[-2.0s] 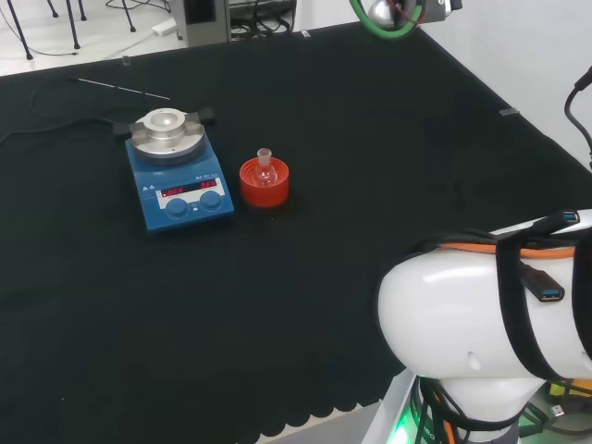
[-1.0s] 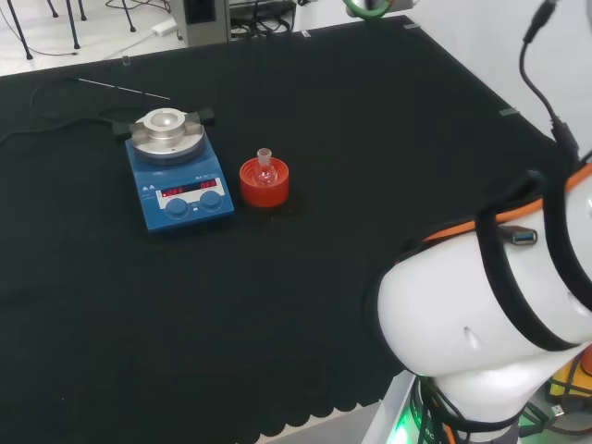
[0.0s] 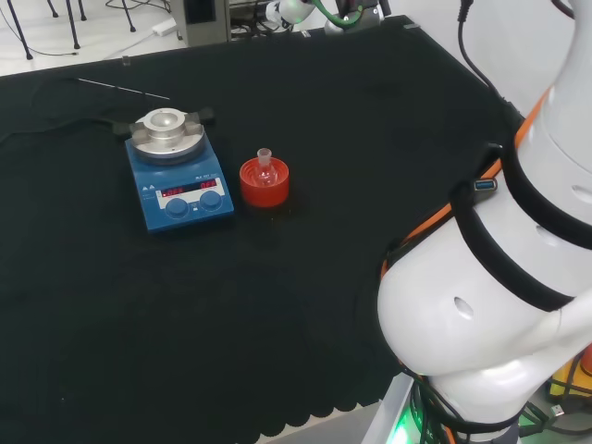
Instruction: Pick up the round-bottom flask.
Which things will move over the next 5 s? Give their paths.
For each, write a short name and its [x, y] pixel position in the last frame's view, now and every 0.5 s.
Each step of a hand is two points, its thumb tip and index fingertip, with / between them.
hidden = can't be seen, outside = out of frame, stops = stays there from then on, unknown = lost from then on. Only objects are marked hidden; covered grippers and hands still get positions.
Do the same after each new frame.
white and black robot hand: [270, 13]/[276, 0] [275, 36]/[279, 18] [279, 58]/[283, 36] [284, 78]/[287, 53] [289, 92]/[291, 70] [292, 103]/[293, 84] [296, 121]/[294, 102] [296, 134]/[293, 114] [296, 147]/[291, 124] [295, 159]/[290, 134] [286, 155]/[280, 128]

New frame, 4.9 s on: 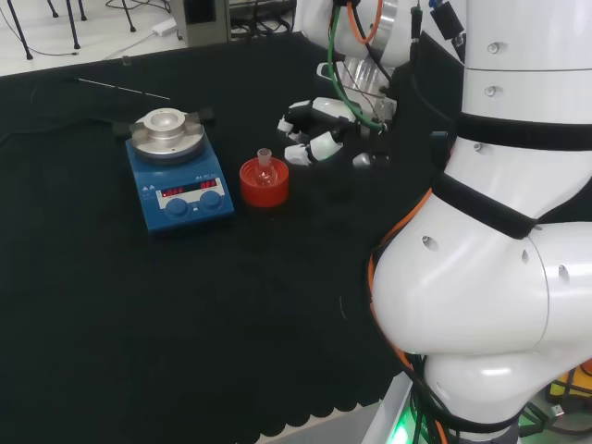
white and black robot hand: [288, 154]/[282, 128] [277, 158]/[273, 132] [272, 161]/[269, 135] [267, 167]/[265, 140] [261, 168]/[259, 141] [254, 174]/[253, 143] [250, 178]/[251, 145] [248, 171]/[253, 146] [246, 171]/[259, 155] [244, 163]/[257, 151] [244, 156]/[258, 144]

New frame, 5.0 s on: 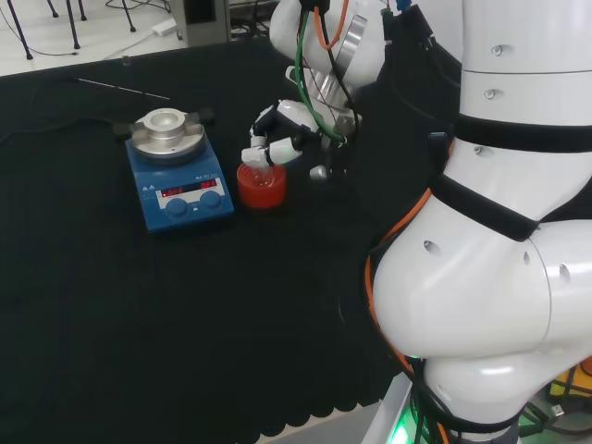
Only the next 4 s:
white and black robot hand: [244, 156]/[258, 144] [245, 170]/[245, 134] [253, 183]/[250, 145] [256, 180]/[257, 147] [258, 177]/[263, 148] [260, 174]/[266, 154] [259, 172]/[263, 155] [257, 171]/[260, 153] [255, 162]/[258, 145]

